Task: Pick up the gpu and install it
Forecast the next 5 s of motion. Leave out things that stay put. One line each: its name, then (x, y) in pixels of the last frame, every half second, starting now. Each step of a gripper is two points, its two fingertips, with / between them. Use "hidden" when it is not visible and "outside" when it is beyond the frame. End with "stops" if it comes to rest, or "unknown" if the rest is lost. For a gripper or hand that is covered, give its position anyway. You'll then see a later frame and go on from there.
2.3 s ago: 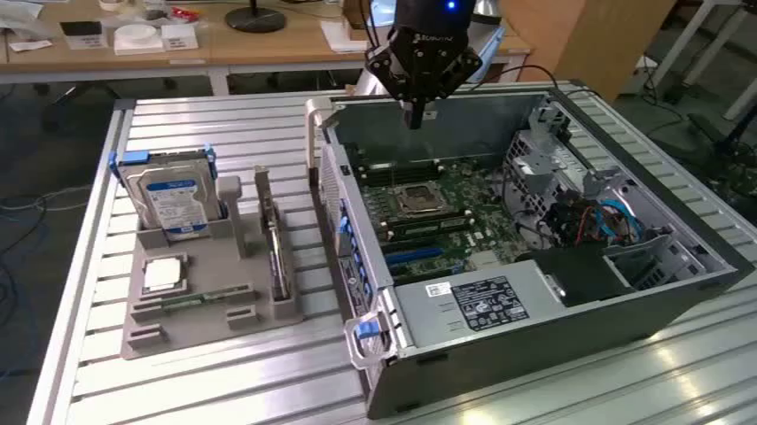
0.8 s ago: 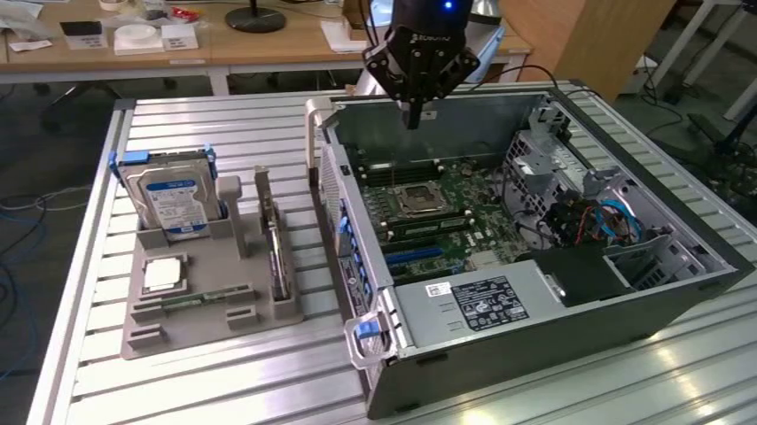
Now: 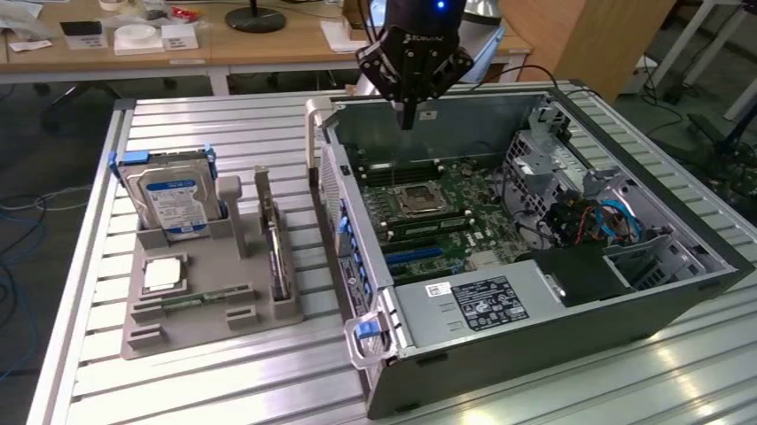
gripper: (404, 125)/(403, 125) (399, 125)/(398, 125) (390, 126)/(390, 126) (378, 126)/(378, 126) (364, 127)/(364, 127) (351, 128)/(350, 128) (336, 129)/(336, 129) (322, 130)/(322, 130) (306, 131)/(306, 131) (291, 132)/(290, 132) (275, 133)/(275, 133)

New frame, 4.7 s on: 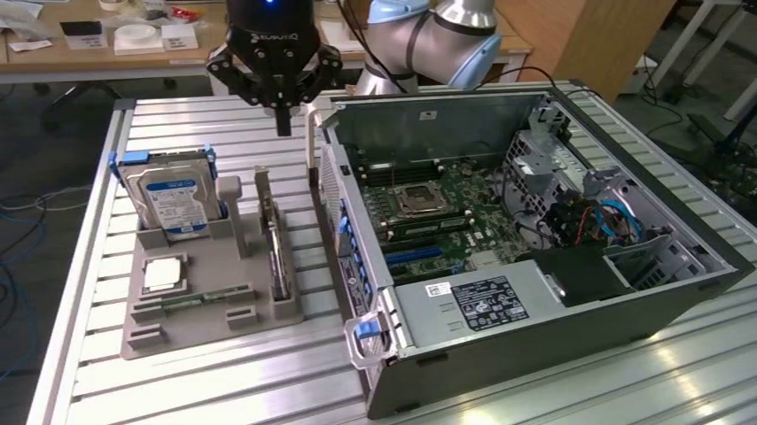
gripper: (283, 132)/(282, 132) (271, 133)/(270, 133) (268, 134)/(268, 134) (268, 134)/(268, 134) (267, 136)/(267, 136) (268, 144)/(267, 144) (269, 153)/(268, 153) (269, 161)/(268, 161) (265, 163)/(265, 163) (258, 165)/(257, 165) (258, 165)/(257, 165)

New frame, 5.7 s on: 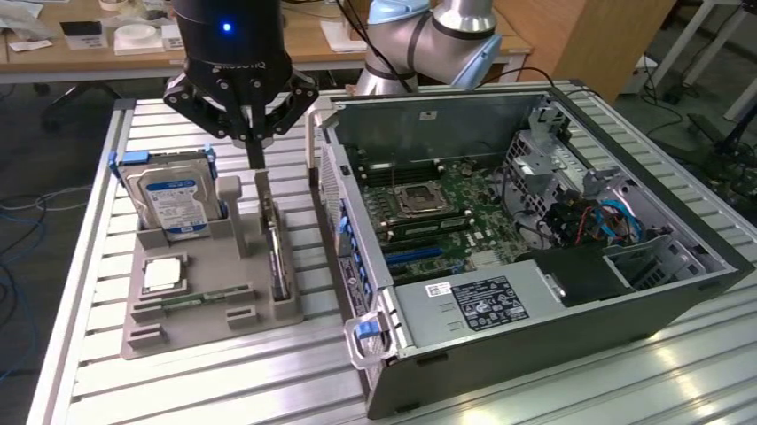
gripper: (258, 165)/(257, 165) (261, 165)/(254, 165) (268, 164)/(247, 166) (276, 163)/(238, 165) (276, 166)/(238, 168) (277, 172)/(240, 175) (277, 172)/(240, 175) (277, 175)/(240, 178) (278, 180)/(241, 182) stops

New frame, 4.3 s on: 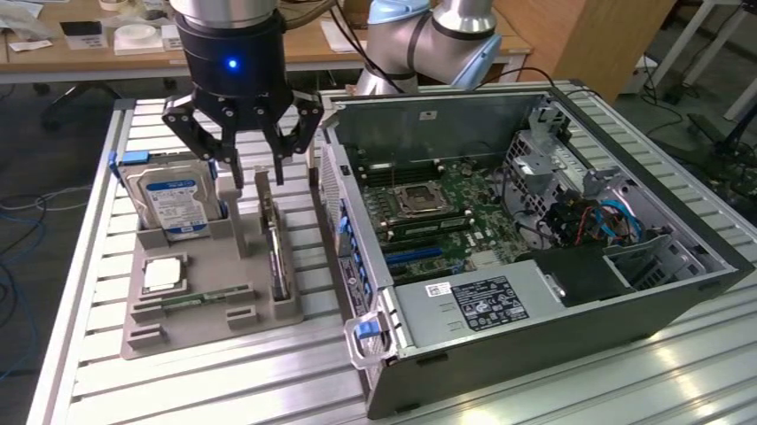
gripper: (278, 181)/(241, 184) (278, 183)/(242, 186) (279, 193)/(244, 196) stops

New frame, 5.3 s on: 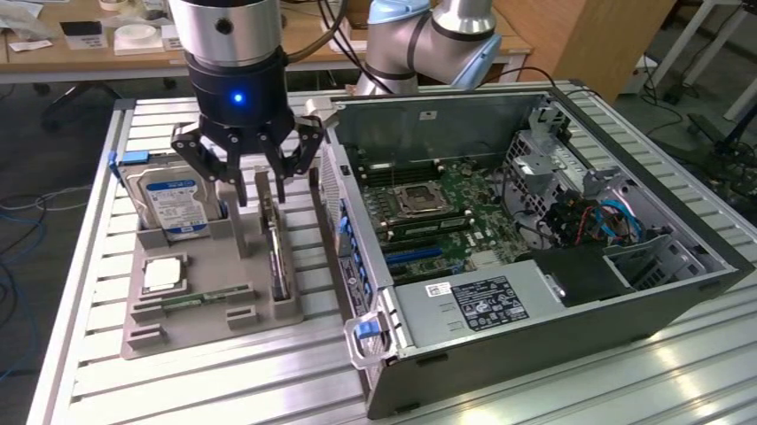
gripper: (280, 199)/(245, 202) (280, 201)/(245, 204) (280, 201)/(245, 204) (280, 203)/(246, 206) (281, 207)/(247, 210) (282, 207)/(248, 210) (286, 207)/(252, 211) (287, 212)/(254, 215) (287, 217)/(254, 220) (287, 220)/(255, 223) (288, 224)/(256, 227)

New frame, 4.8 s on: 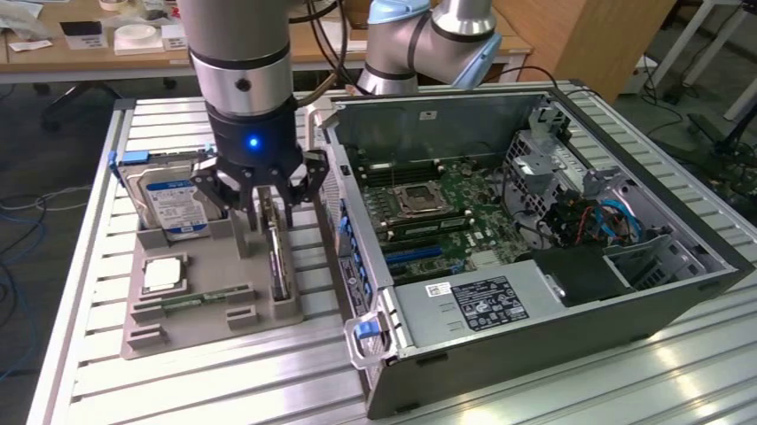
gripper: (288, 222)/(256, 226) (288, 224)/(256, 228) (288, 225)/(256, 229) (288, 229)/(257, 232) (289, 233)/(257, 236) (288, 233)/(257, 237) (289, 237)/(258, 241) (288, 240)/(257, 243) (287, 243)/(257, 247) stops

